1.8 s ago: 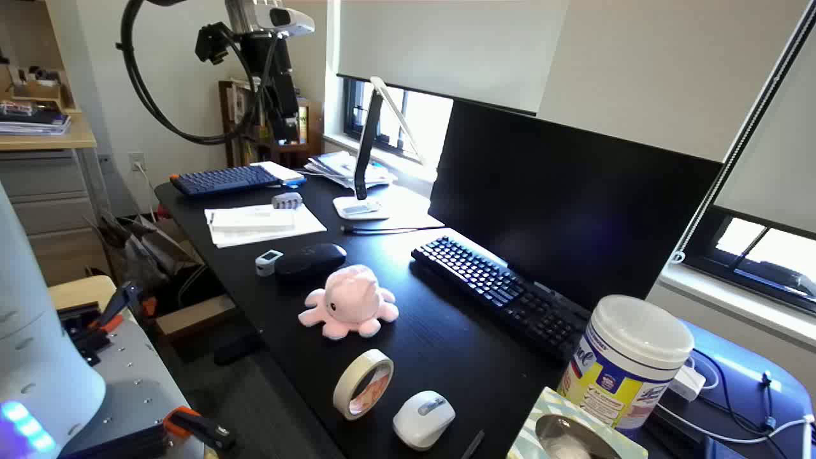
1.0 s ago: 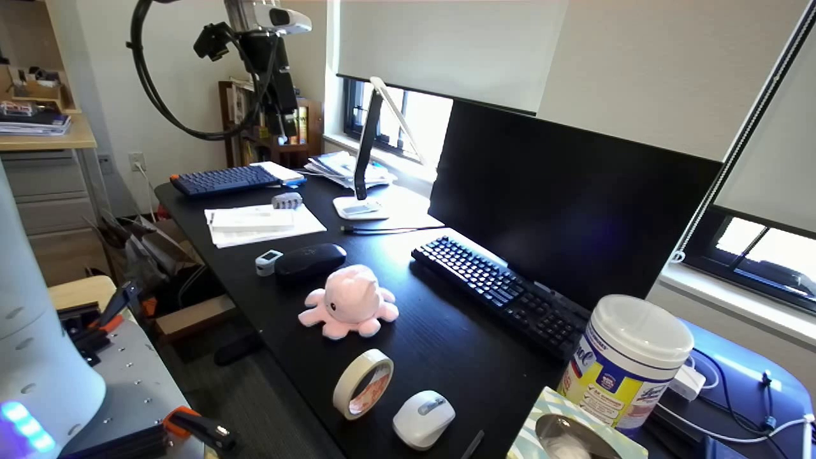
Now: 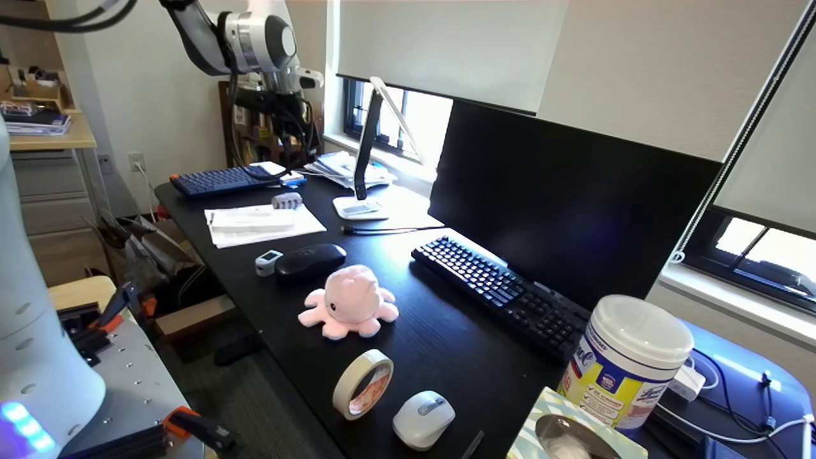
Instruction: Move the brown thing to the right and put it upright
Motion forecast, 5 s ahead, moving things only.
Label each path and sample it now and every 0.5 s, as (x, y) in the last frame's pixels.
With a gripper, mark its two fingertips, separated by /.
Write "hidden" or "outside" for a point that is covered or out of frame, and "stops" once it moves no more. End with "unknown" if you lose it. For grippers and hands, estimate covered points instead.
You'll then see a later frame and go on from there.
small brown patterned cup: (287, 200) (287, 200) (287, 200) (287, 200) (286, 200) (293, 182) (294, 162) (286, 165) (314, 174) (326, 190) (322, 200)
gripper: (312, 161)/(291, 153) (301, 179)/(280, 170) (298, 193)/(279, 187) (301, 199)/(284, 192) (297, 203)/(289, 199) (305, 182)/(300, 179) (305, 161)/(304, 157) (295, 167)/(296, 162) (322, 168)/(323, 165) (337, 189)/(338, 185) (334, 190)/(335, 186)

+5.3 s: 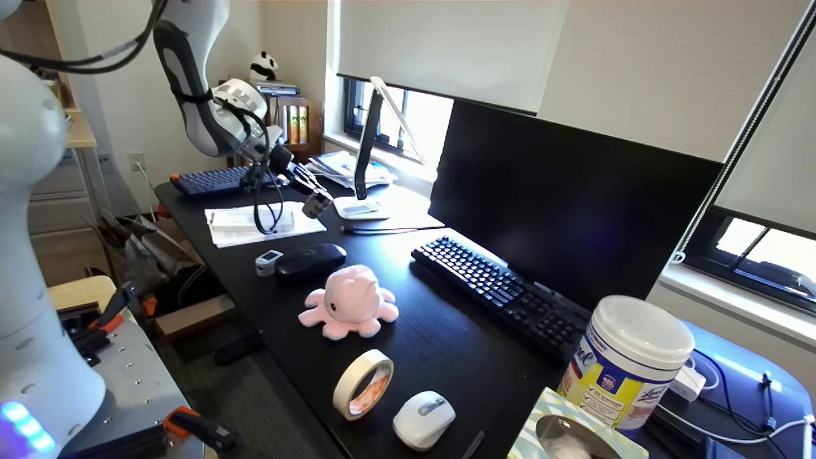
gripper: (325, 198)/(325, 193) (331, 194)/(331, 189) (329, 197)/(330, 191) (328, 206)/(328, 201) (326, 206)/(326, 201) (316, 213)/(316, 205) (309, 212)/(309, 201) (284, 181)/(284, 171) (288, 170)/(291, 160) (317, 150)/(308, 139) (305, 137)/(296, 126)

